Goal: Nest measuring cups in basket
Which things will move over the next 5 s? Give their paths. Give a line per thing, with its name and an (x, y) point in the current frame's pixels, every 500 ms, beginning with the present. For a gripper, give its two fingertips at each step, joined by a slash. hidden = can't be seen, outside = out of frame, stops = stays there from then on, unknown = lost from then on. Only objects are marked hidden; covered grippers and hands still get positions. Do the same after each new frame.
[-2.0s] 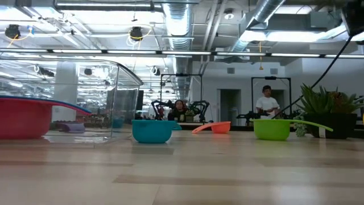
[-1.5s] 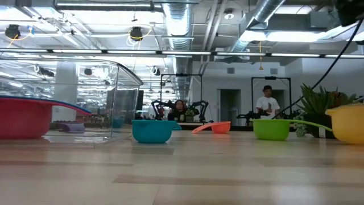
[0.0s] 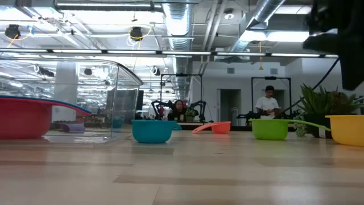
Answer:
yellow measuring cup: (353, 130) (353, 130) (287, 127) (240, 128) (221, 129) (221, 129) (221, 129) (221, 129) (221, 129) (209, 124) (183, 51)
green measuring cup: (275, 129) (275, 129) (259, 128) stops
robot's left gripper: outside outside outside outside outside outside outside (229, 75)/(219, 72) (212, 124)/(199, 134) (184, 132)/(181, 133) (202, 16)/(202, 16)
robot's right gripper: (346, 91)/(346, 90) (350, 131)/(351, 131) (266, 91)/(266, 92) (269, 39)/(269, 39) outside outside outside outside outside outside outside

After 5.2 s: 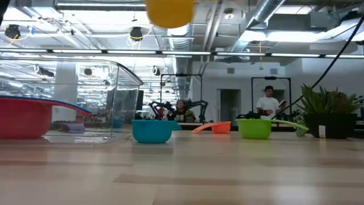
yellow measuring cup: (171, 6) (100, 37) (30, 68) (29, 83) (28, 98) (27, 110) stops
robot's left gripper: outside (62, 28)/(62, 28) (4, 62)/(4, 62) (5, 86)/outside (3, 78)/outside (8, 12)/outside (30, 16)/(19, 8) (3, 25)/outside outside outside outside
robot's right gripper: outside outside outside outside outside outside (220, 52)/(222, 53) (258, 99)/(260, 97) (252, 100)/(246, 97) (256, 123)/(253, 116) (255, 134)/(254, 128)

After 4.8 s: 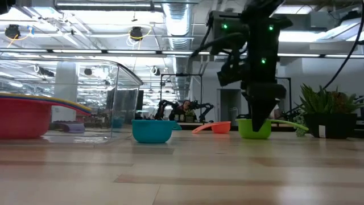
green measuring cup: (259, 128) (261, 127) (216, 64) (147, 37) (78, 9) (51, 22) (44, 38) (45, 39) (36, 32) (27, 26) (30, 29)
robot's left gripper: outside outside outside outside outside outside outside outside outside (36, 7)/(11, 11) (30, 10)/(13, 12)
robot's right gripper: (256, 132)/(253, 125) (253, 130)/(253, 129) (203, 60)/(203, 60) outside outside (28, 16)/(29, 16) (32, 30)/(32, 30) (36, 33)/(36, 33) (36, 36)/(36, 36) (3, 3)/(3, 3) (10, 9)/(11, 9)

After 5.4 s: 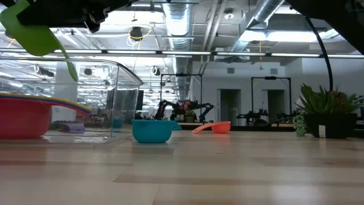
green measuring cup: (33, 31) (28, 27) (24, 27) (20, 28) (20, 34) (32, 34) (32, 18) (27, 29) (28, 54) (26, 62) (25, 73)
robot's left gripper: (31, 9)/(17, 12) (33, 8)/(21, 11) (18, 8)/(18, 8) (14, 12)/(14, 12) (9, 15)/(9, 15) (19, 14)/(19, 14) (34, 2)/(33, 2) (7, 12)/(7, 12) (9, 40)/(9, 40) (6, 51)/(6, 51) (5, 50)/(1, 52)
robot's right gripper: (19, 15)/(19, 15) (13, 6)/(13, 6) (9, 1)/(9, 2) (14, 8)/(20, 13) outside/(40, 0) outside outside outside outside outside outside

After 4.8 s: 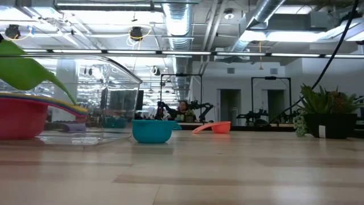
green measuring cup: (25, 67) (25, 87) (25, 105) stops
robot's left gripper: (4, 51)/(4, 51) (8, 49)/outside outside outside outside outside outside outside outside stops
robot's right gripper: outside outside outside outside (205, 52)/(208, 51) (211, 94)/(213, 93) (216, 103)/(217, 105) (179, 93)/(179, 93) (163, 103)/(161, 102) (162, 105)/(159, 104) (156, 114)/(154, 112)

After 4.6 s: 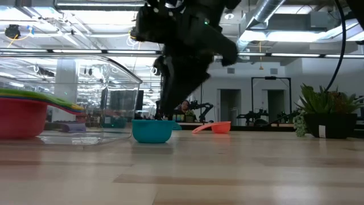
teal measuring cup: (154, 130) (154, 130) (154, 130) (154, 130) (155, 130) (154, 130) (163, 128) (176, 101) (185, 3) hidden (96, 9)
robot's right gripper: (165, 113)/(162, 112) (155, 114)/(153, 112) (155, 114)/(153, 112) (154, 113)/(152, 112) (153, 122)/(151, 120) (152, 121)/(150, 120) (161, 134)/(159, 133) (172, 113)/(172, 113) outside outside outside

